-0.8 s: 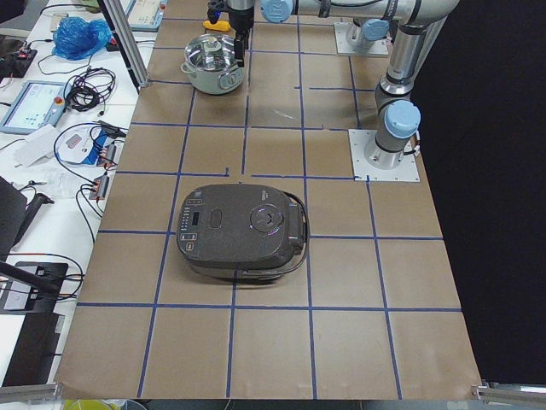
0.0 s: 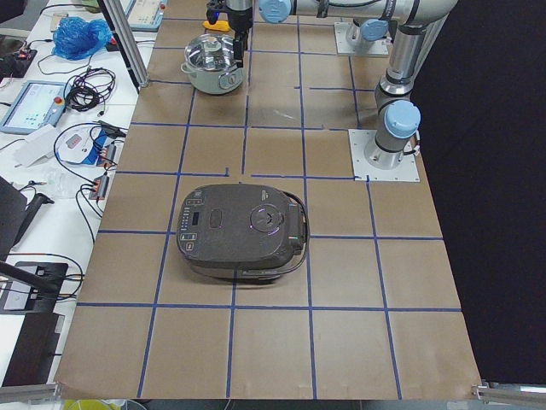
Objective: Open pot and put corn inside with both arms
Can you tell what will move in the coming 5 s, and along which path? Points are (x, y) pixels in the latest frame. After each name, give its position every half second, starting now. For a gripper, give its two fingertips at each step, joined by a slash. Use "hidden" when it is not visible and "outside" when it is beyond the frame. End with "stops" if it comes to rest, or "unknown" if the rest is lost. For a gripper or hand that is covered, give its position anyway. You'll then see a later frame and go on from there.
glass pot lid: (213, 51) (213, 51) (213, 51) (213, 51) (213, 51) (213, 51) (213, 51) (212, 47) (207, 52) (201, 96) (202, 114)
yellow corn cob: (217, 26) (217, 26) (217, 26) (217, 26) (217, 25) (216, 25) (216, 24) (215, 13) (213, 6) hidden hidden
left gripper: (240, 67)/(240, 59) (226, 47)/(226, 40) (216, 34)/(216, 27) (214, 40)/(214, 34) (213, 45)/(213, 40) (213, 45)/(213, 40) (213, 45)/(213, 41) (211, 40)/(211, 36) (206, 44)/(206, 40) (197, 92)/(197, 87) (200, 109)/(200, 104)
right gripper: outside outside (218, 22)/(218, 17) (217, 27)/(217, 22) (216, 29)/(216, 24) (216, 28)/(216, 23) (216, 27)/(216, 22) (215, 17)/(215, 11) (213, 9)/(213, 4) (211, 39)/(211, 34) (211, 48)/(211, 42)

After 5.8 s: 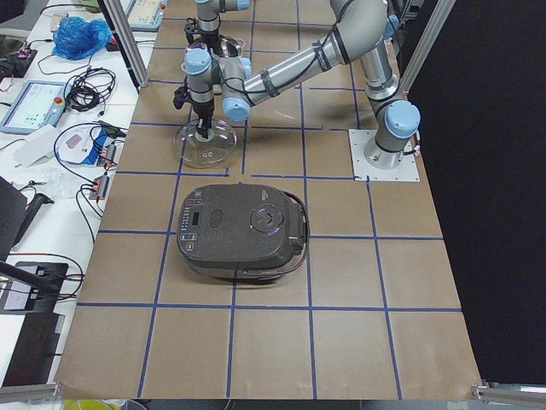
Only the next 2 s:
left gripper: (203, 138)/(204, 132) (203, 140)/(204, 133) (205, 132)/(207, 124) (212, 102)/(215, 94) (220, 72)/(223, 64)
right gripper: (211, 62)/(211, 56) (219, 35)/(218, 29) (224, 17)/(224, 10) outside outside

